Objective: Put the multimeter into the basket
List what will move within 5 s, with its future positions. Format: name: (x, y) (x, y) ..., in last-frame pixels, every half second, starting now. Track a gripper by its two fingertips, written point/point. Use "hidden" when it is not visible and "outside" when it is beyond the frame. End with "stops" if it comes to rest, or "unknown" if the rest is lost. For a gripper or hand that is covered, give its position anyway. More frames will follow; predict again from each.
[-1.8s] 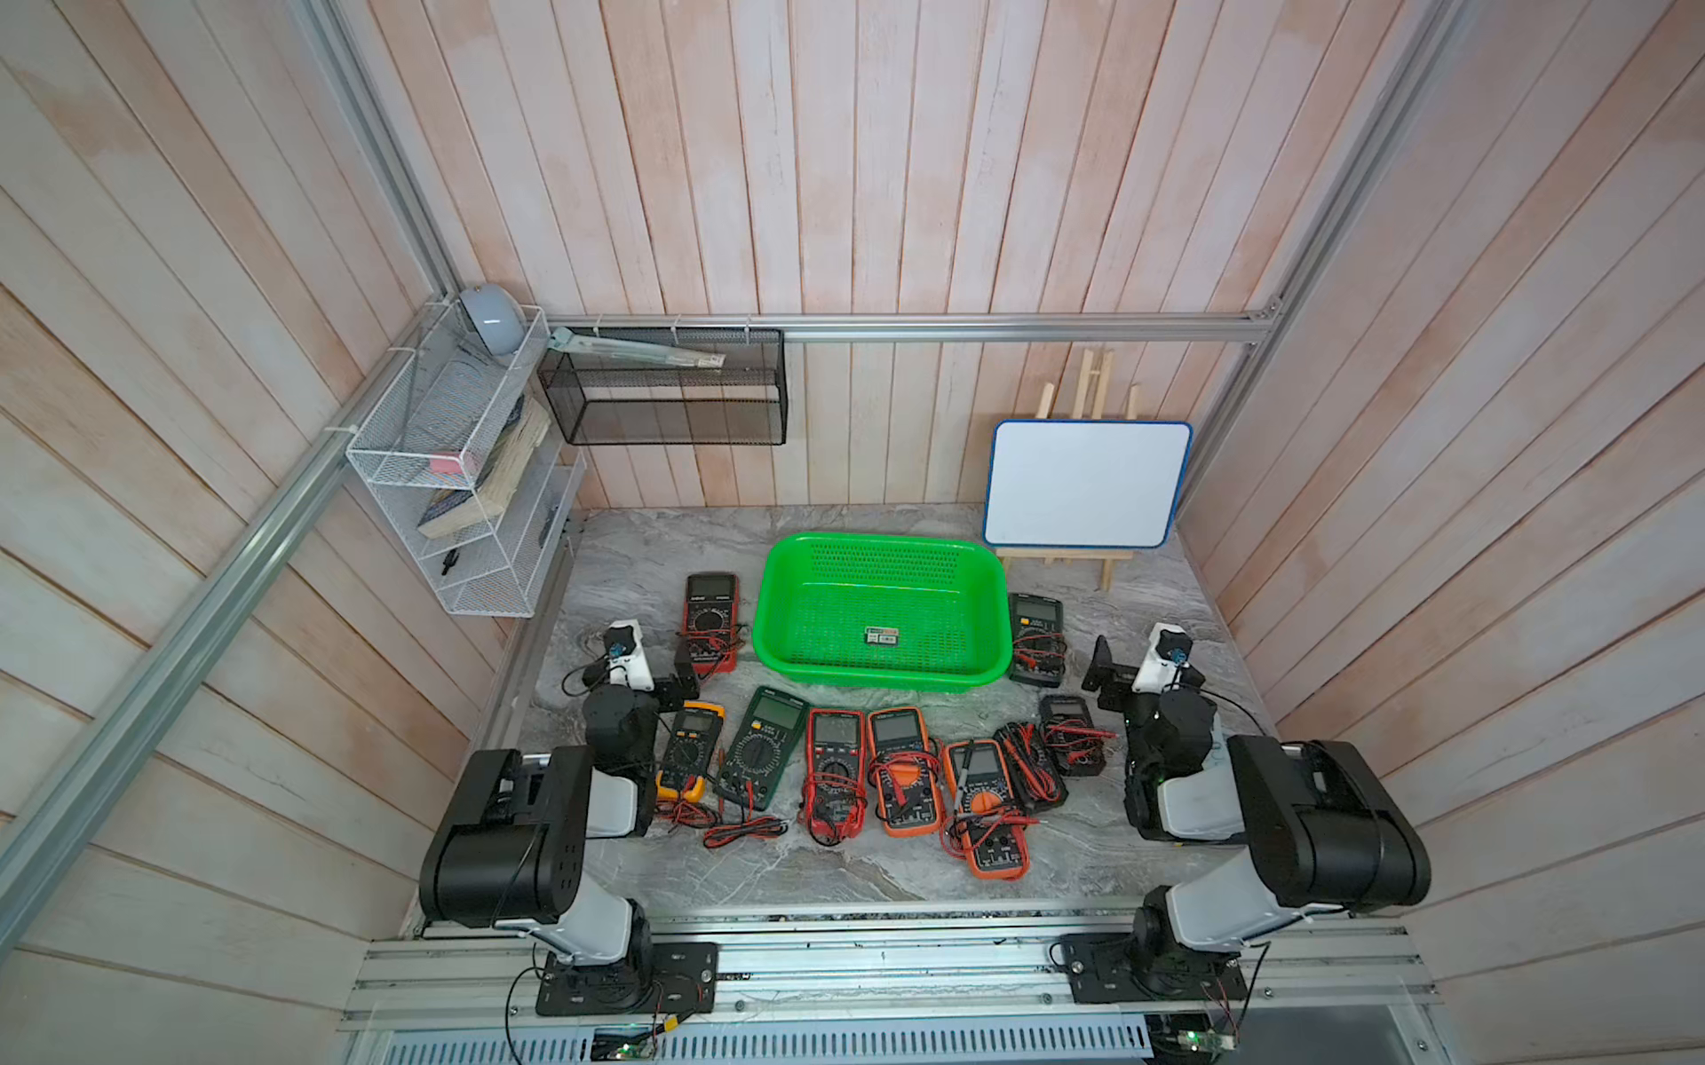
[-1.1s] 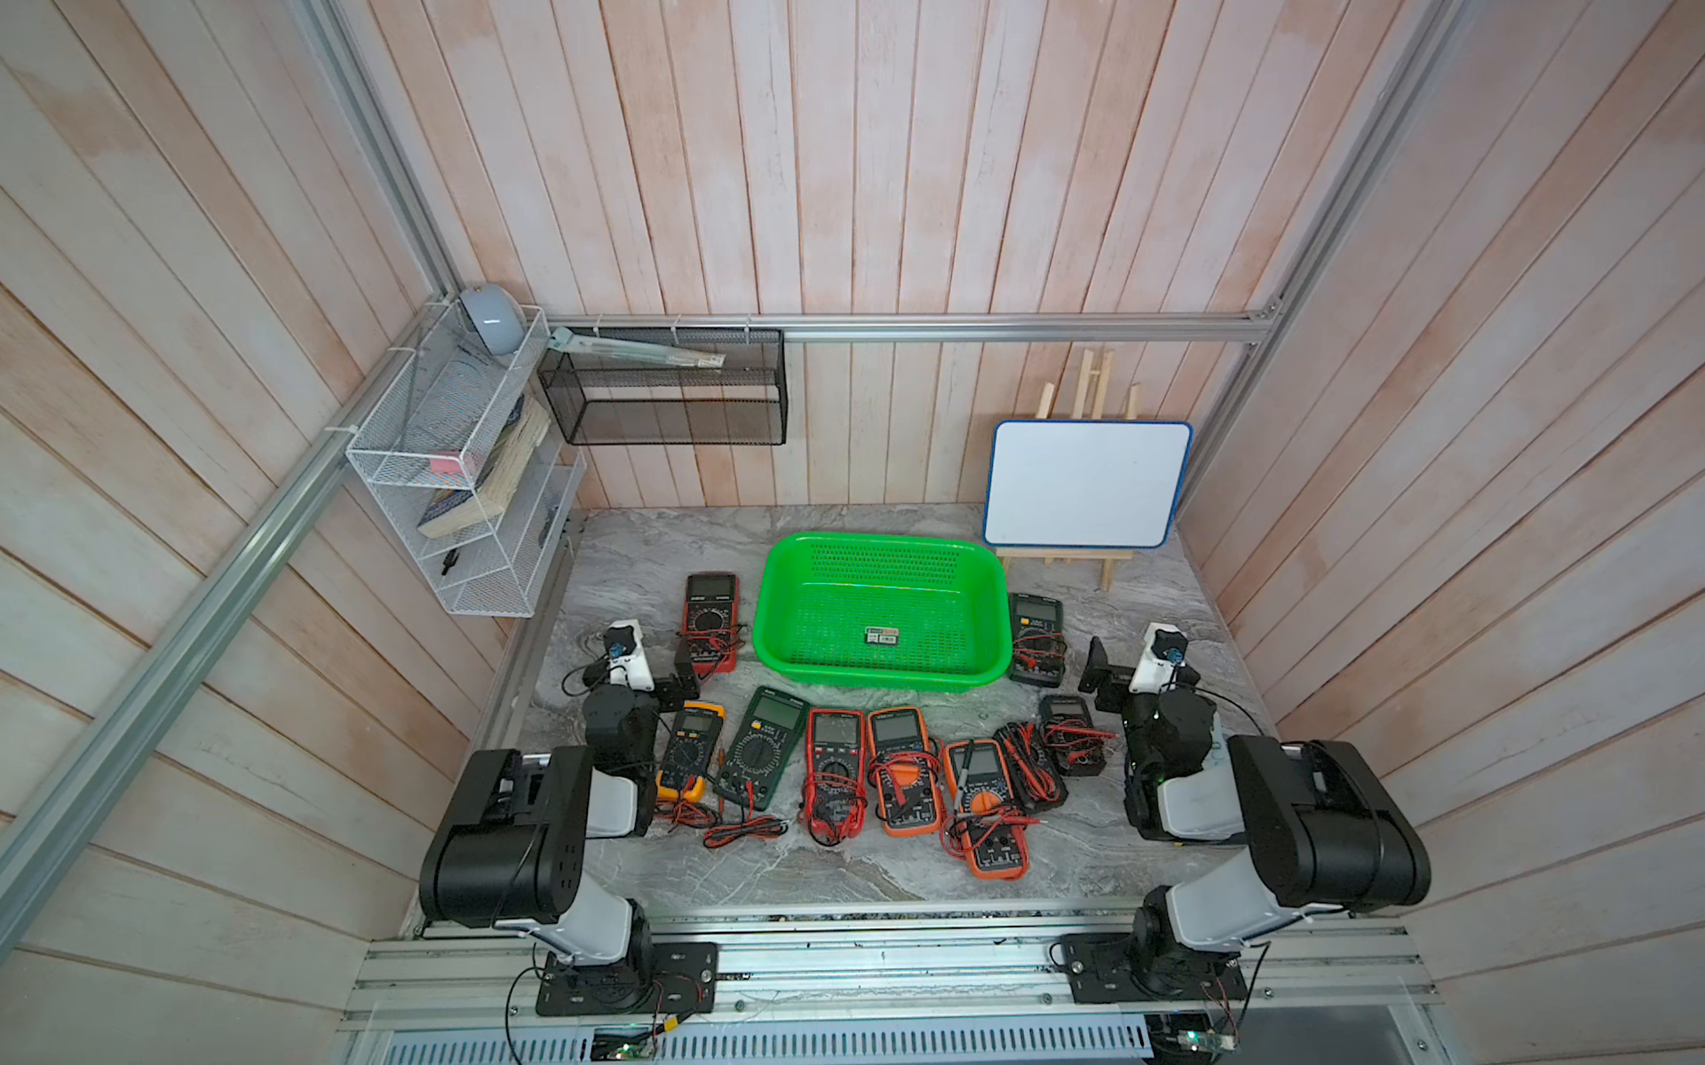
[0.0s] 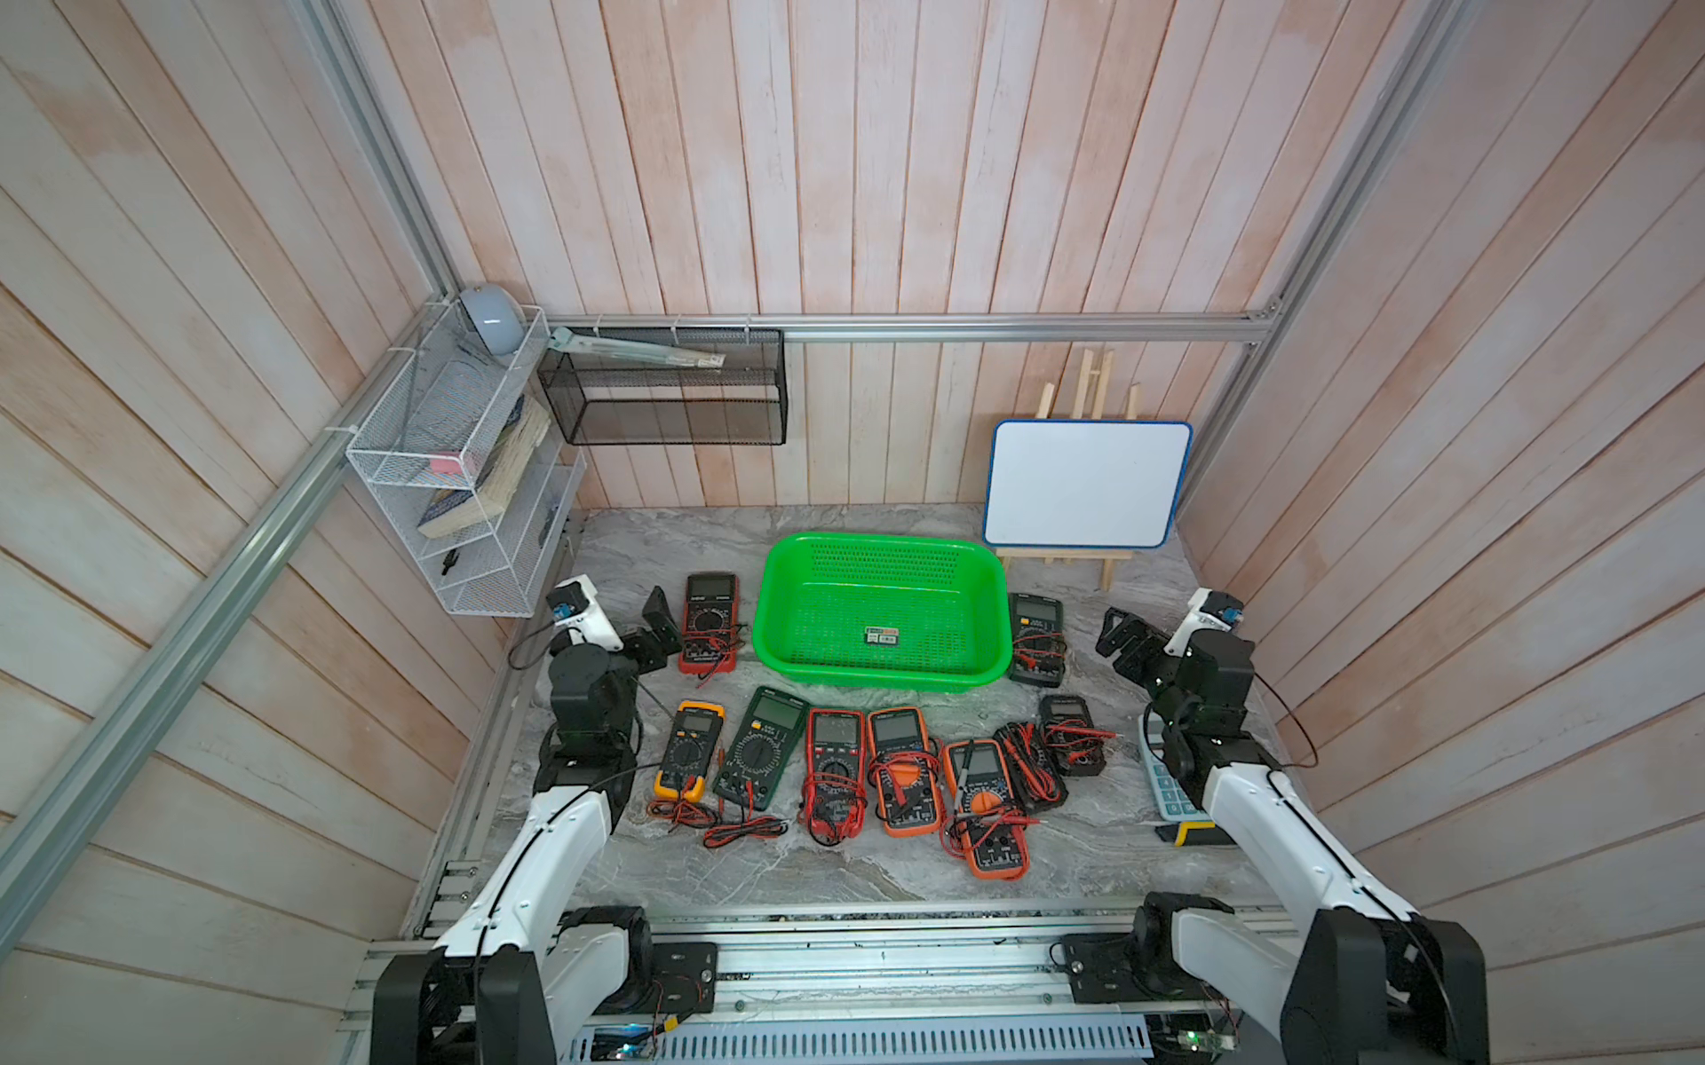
red multimeter: (834, 772) (834, 772) (834, 772) (834, 772) (834, 772) (834, 772) (834, 772) (827, 761) (814, 685) (811, 595) (828, 571)
robot's left gripper: (595, 612)/(660, 591) (648, 606)/(709, 587) (764, 683)/(828, 678) (791, 762)/(860, 759) (801, 779)/(871, 778) (797, 783)/(866, 787) (804, 784)/(862, 789) (789, 781)/(850, 783) (765, 705)/(828, 700) (774, 601)/(833, 597) (797, 581)/(850, 581)
robot's right gripper: (1111, 612)/(1163, 643) (1022, 646)/(1072, 662) (963, 674)/(1015, 683) (964, 676)/(1017, 686) (965, 681)/(1019, 690) (973, 682)/(1028, 692) (978, 680)/(1032, 691) (968, 667)/(1021, 677) (950, 634)/(999, 648) (941, 619)/(987, 635) (928, 617)/(975, 631)

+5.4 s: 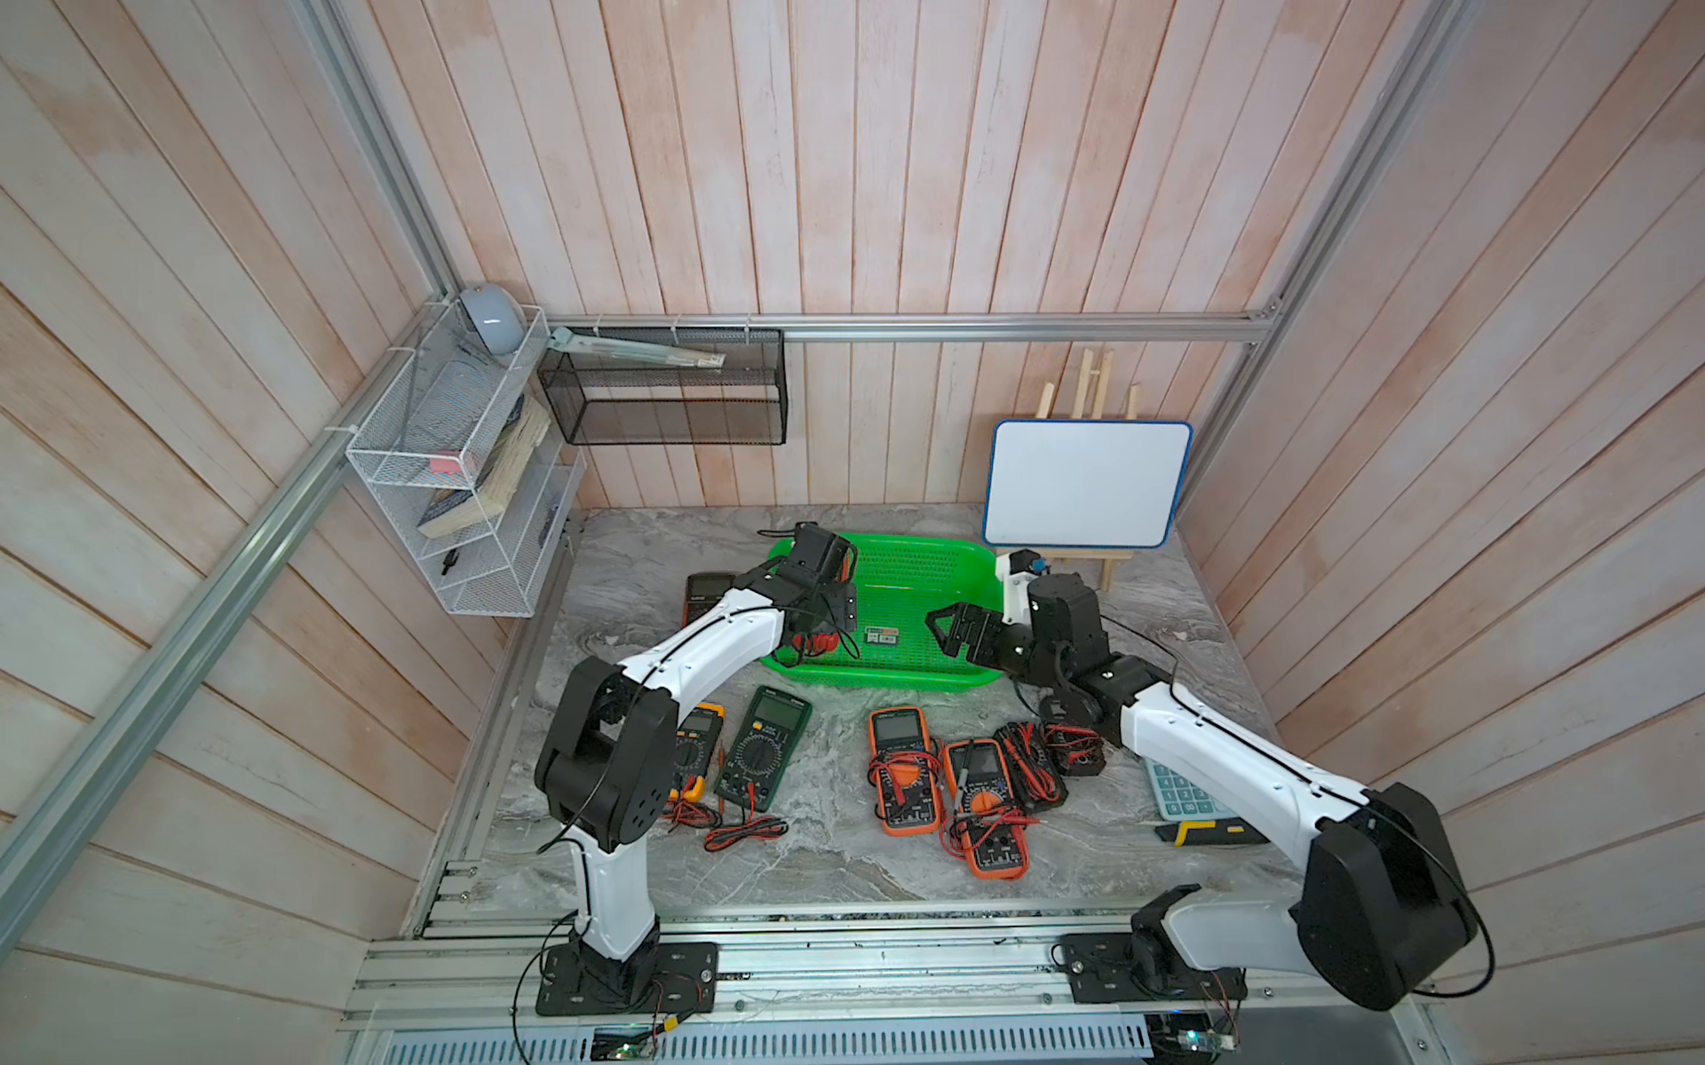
robot's left gripper: (791, 608)/(844, 607) (786, 631)/(836, 630) (782, 627)/(840, 624) (784, 597)/(843, 593) (777, 586)/(840, 578) (831, 661)/(896, 652) (868, 733)/(934, 719) (871, 768)/(939, 758) (865, 776)/(932, 772) stops
robot's right gripper: (928, 617)/(976, 630) (932, 623)/(981, 636) (935, 629)/(984, 641) (939, 630)/(988, 642) (946, 647)/(996, 658) (955, 670)/(1006, 679) (965, 671)/(1017, 682) stops

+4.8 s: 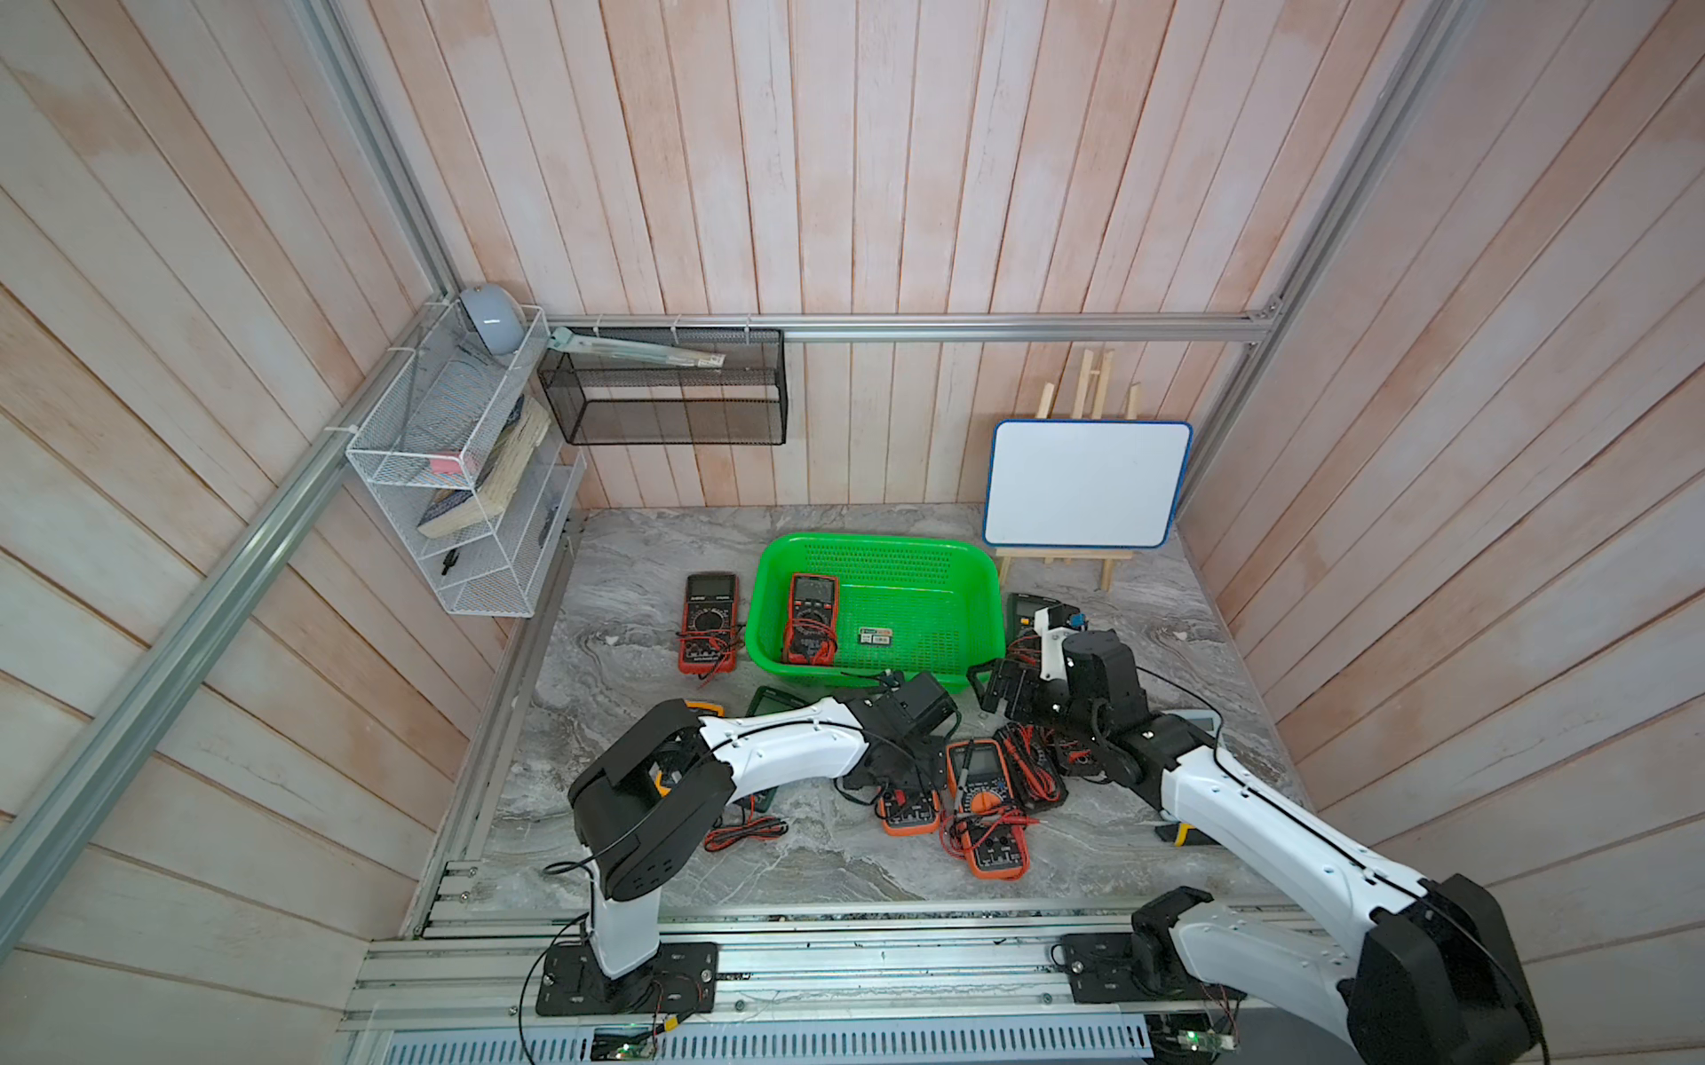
orange multimeter: (903, 769) (882, 775) (877, 730) (880, 620) (882, 584) (875, 608) stops
robot's left gripper: (874, 773)/(934, 774) (848, 777)/(909, 777) (840, 721)/(905, 726) (836, 584)/(899, 583) (848, 580)/(905, 585) (853, 599)/(906, 606) (841, 608)/(893, 617) (836, 606)/(892, 616) (833, 592)/(891, 600) (821, 575)/(884, 573) (795, 625)/(858, 614)
robot's right gripper: (970, 671)/(1023, 683) (964, 657)/(1015, 668) (949, 618)/(994, 631) (955, 604)/(1001, 619) (940, 621)/(989, 631) (932, 642)/(982, 650) (934, 644)/(983, 653) (936, 653)/(987, 660) (945, 666)/(997, 671) (953, 673)/(1005, 675) (955, 683)/(1007, 689)

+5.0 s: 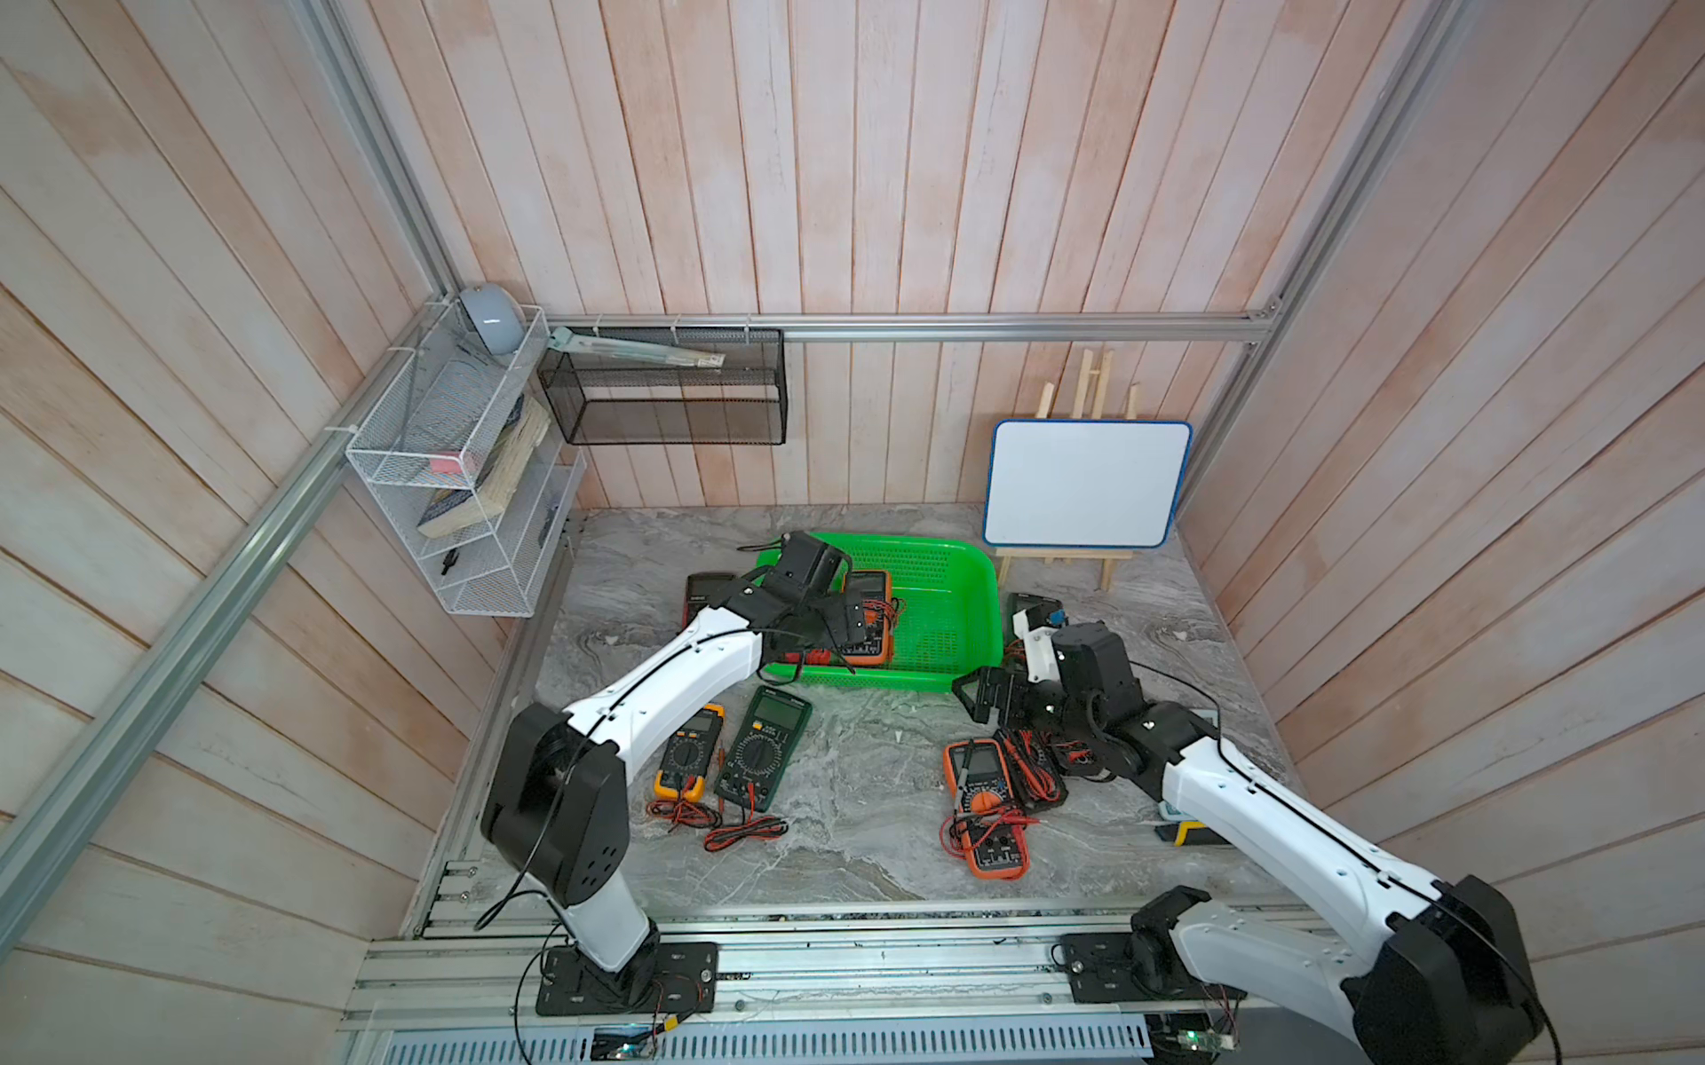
robot's left gripper: (792, 630)/(856, 619) (762, 694)/(826, 680) (749, 725)/(809, 711) (756, 743)/(814, 728) (762, 750)/(822, 737) stops
robot's right gripper: (955, 685)/(1007, 691) (920, 723)/(977, 723) (883, 780)/(948, 776) (932, 838)/(1002, 839) (967, 851)/(1039, 854) (970, 844)/(1041, 846) (958, 824)/(1027, 826) (951, 826)/(1019, 823) (949, 826)/(1017, 823) (948, 826)/(1014, 823) (937, 828)/(996, 821)

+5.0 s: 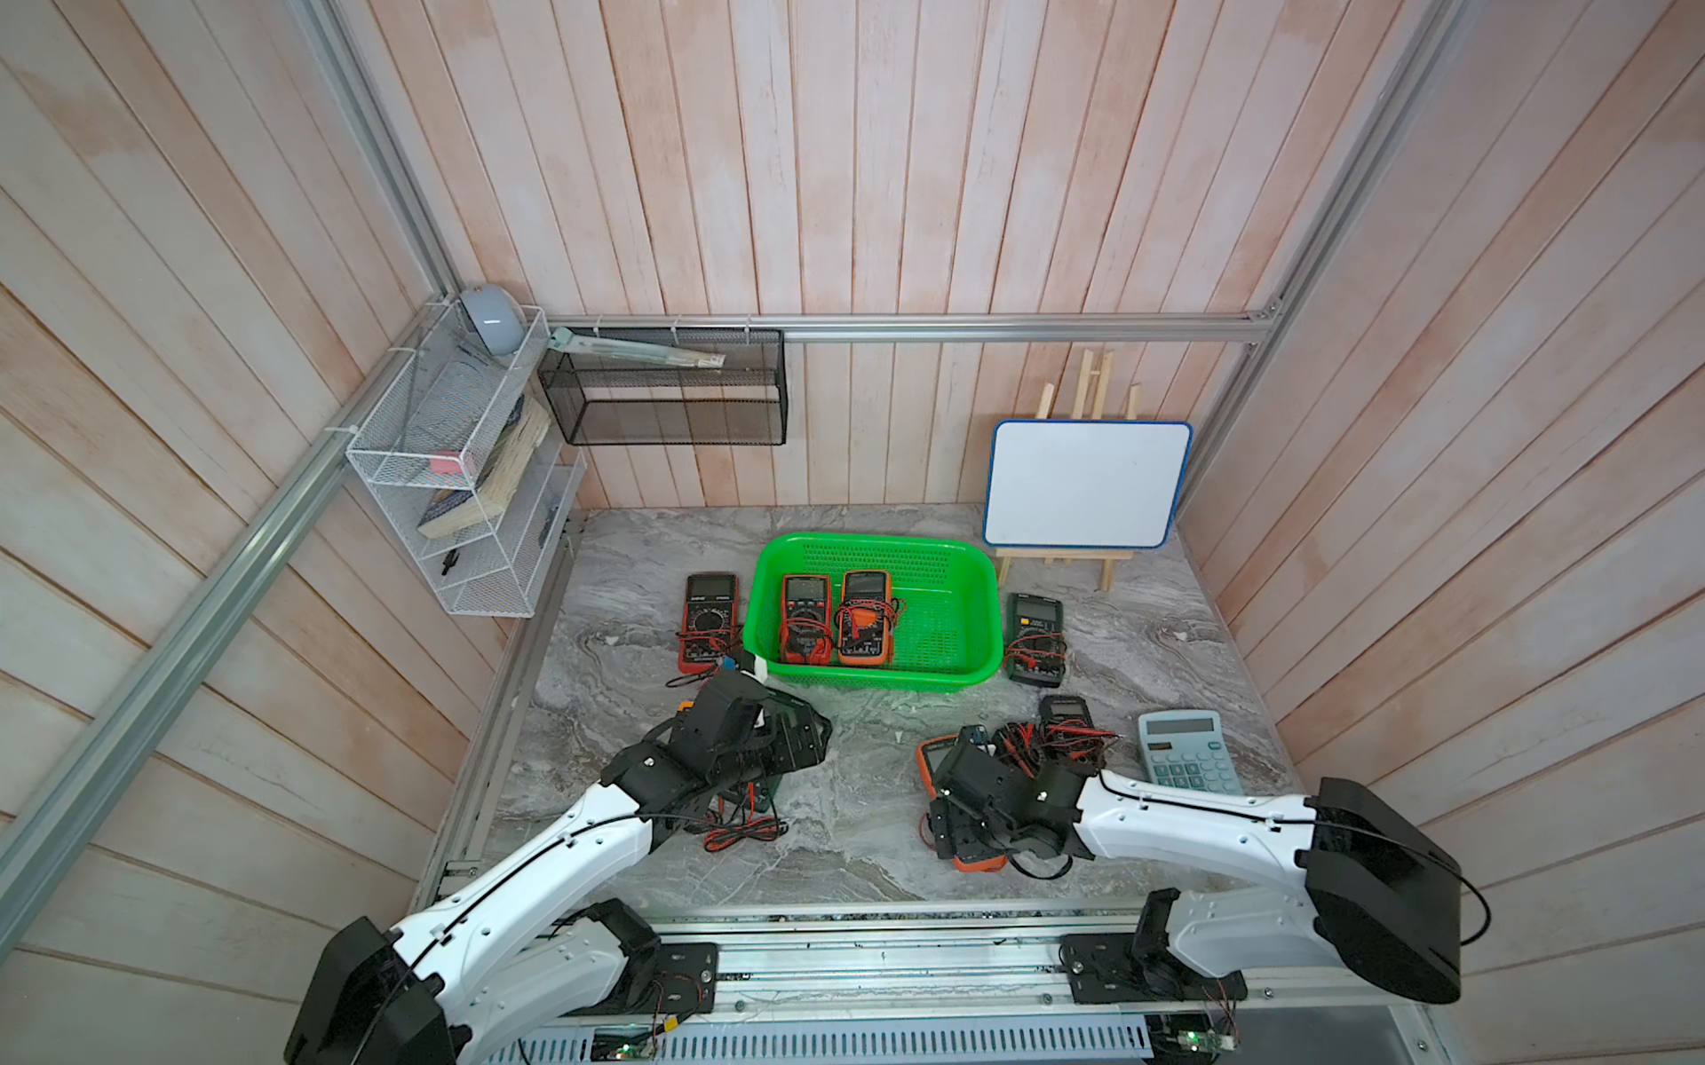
orange multimeter: (962, 804) (935, 767) (938, 642) (931, 588) (933, 596) (935, 608) (935, 615) stops
robot's left gripper: (770, 742)/(829, 727) (759, 700)/(819, 681) (746, 654)/(807, 637) (740, 633)/(801, 617) (750, 635)/(807, 618) (758, 638)/(814, 622) (762, 647)/(816, 629) (737, 635)/(795, 614) (670, 612)/(730, 586) (646, 600)/(705, 576) (667, 590)/(723, 576)
robot's right gripper: (937, 828)/(996, 821) (907, 792)/(965, 785) (906, 660)/(962, 664) (899, 592)/(953, 598) (901, 611)/(954, 619) (908, 630)/(960, 640) (905, 630)/(962, 640) (912, 609)/(970, 618) (916, 588)/(973, 597) (881, 601)/(932, 605) (847, 617)/(896, 618)

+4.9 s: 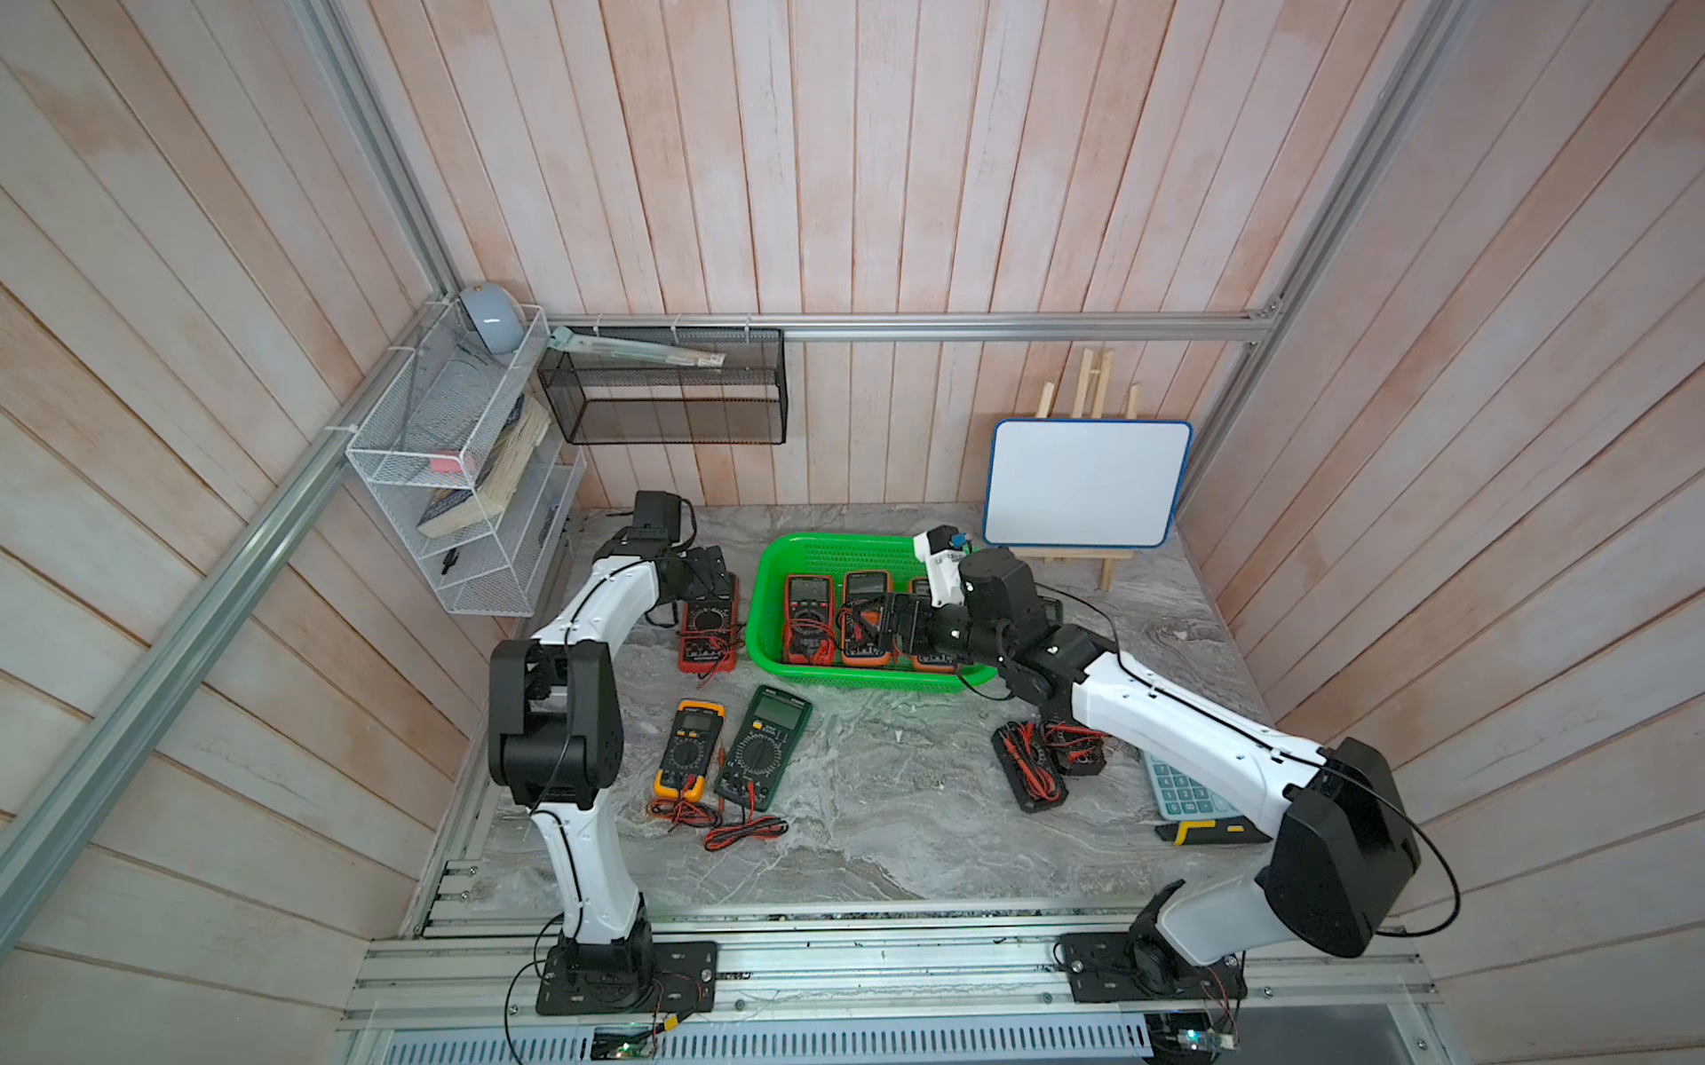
dark red and black multimeter: (709, 620) (709, 620) (709, 620) (709, 620) (704, 618) (693, 599) (701, 572) (775, 578) (806, 570) (834, 542) (839, 559)
robot's left gripper: (663, 592)/(720, 576) (677, 589)/(731, 580) (685, 597)/(739, 589) (686, 603)/(740, 598) (683, 605)/(734, 597) (665, 573)/(719, 562) (675, 538)/(731, 527) (753, 535)/(811, 530) (783, 556)/(839, 552) (817, 457)/(879, 452) (825, 522)/(882, 522)
robot's right gripper: (852, 612)/(901, 613) (841, 626)/(889, 627) (834, 624)/(882, 626) (834, 624)/(882, 626) (829, 628)/(877, 630) (819, 632)/(865, 634) (818, 629)/(864, 631) (865, 630)/(911, 636) (872, 639)/(918, 646) stops

